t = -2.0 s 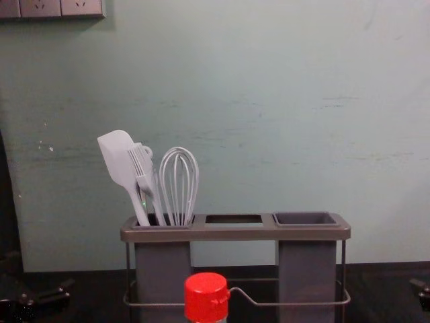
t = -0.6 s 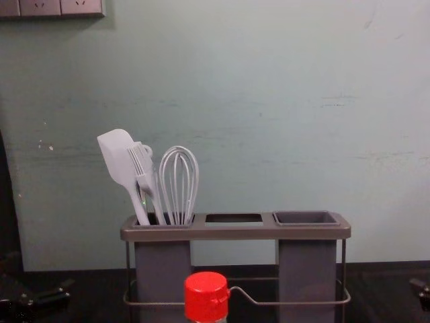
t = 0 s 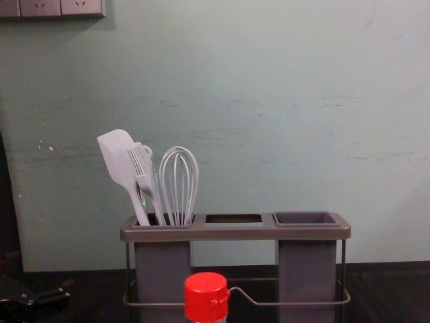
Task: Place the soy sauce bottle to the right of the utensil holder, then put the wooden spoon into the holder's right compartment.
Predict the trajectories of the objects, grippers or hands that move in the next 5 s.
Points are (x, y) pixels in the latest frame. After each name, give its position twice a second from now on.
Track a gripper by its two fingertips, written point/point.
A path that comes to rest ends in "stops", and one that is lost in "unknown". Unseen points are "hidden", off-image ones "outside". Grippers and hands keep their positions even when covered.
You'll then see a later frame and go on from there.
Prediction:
red-capped soy sauce bottle: (206, 299) (206, 299) (206, 299) (206, 299) (206, 299) (206, 299) (206, 299) (206, 299) (208, 299) (235, 291) (310, 277)
robot's right gripper: outside outside (324, 267)/(356, 237) outside/(272, 296) outside/(240, 288) outside/(222, 274) outside/(215, 277) (174, 318)/(208, 282) (184, 309)/(203, 289) (203, 294)/(220, 275) (279, 232)/(294, 216)

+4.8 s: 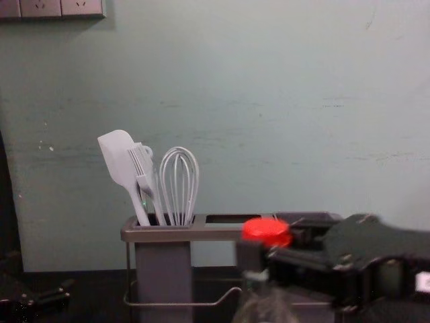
red-capped soy sauce bottle: (266, 281) (376, 271) (425, 289) (411, 275) (397, 267) (384, 268) (380, 270) (378, 271) stops
robot's right gripper: (244, 252)/(260, 235) (356, 224)/(369, 210) outside (418, 203)/outside (381, 206)/(395, 198) (374, 211)/(388, 203) (368, 218)/(382, 210) (367, 220)/(382, 211) (361, 223)/(387, 208) (357, 227)/(393, 205) (365, 200)/(403, 178)

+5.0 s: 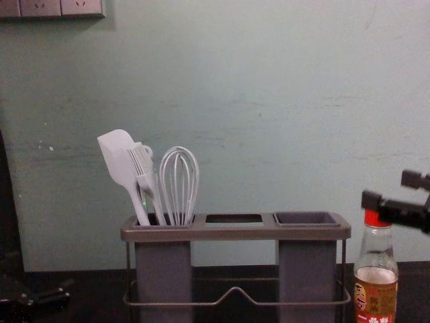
robot's right gripper: (365, 200)/(403, 178) (347, 165)/(385, 133) (262, 245)/(300, 203) outside/(287, 313) outside outside outside outside outside outside outside

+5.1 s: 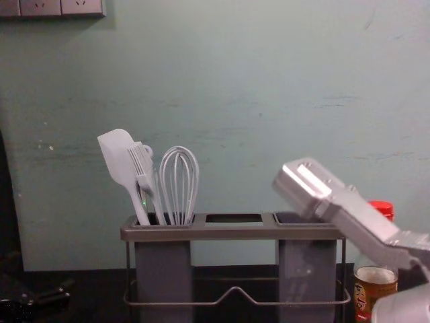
wooden spoon: hidden (281, 277) (293, 244) (305, 166) (301, 117) (290, 111) (284, 123) (281, 138) (288, 156) (300, 168) (305, 180)
robot's right gripper: outside (239, 310)/(278, 276) (223, 218)/(263, 189) (235, 102)/(274, 84) (240, 62)/(280, 46) (237, 53)/(279, 37) (232, 75)/(272, 60) (229, 88)/(269, 72) (242, 111)/(280, 94) (263, 124)/(298, 106) (274, 135)/(309, 116)

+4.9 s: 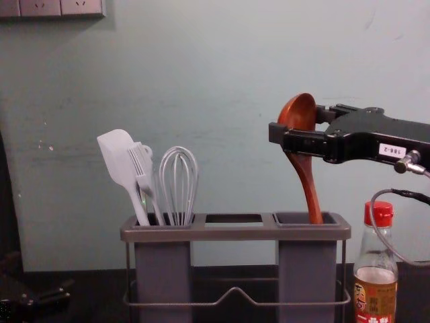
wooden spoon: (306, 176) (304, 196) (303, 217) (296, 223) (288, 227) stops
robot's right gripper: (274, 133)/(308, 114) (277, 158)/(311, 139) (272, 178)/(306, 158) (271, 180)/(306, 161) (269, 181)/(309, 158) (280, 142)/(324, 119) (361, 100)/(414, 81) outside outside (415, 288)/outside (410, 292)/outside

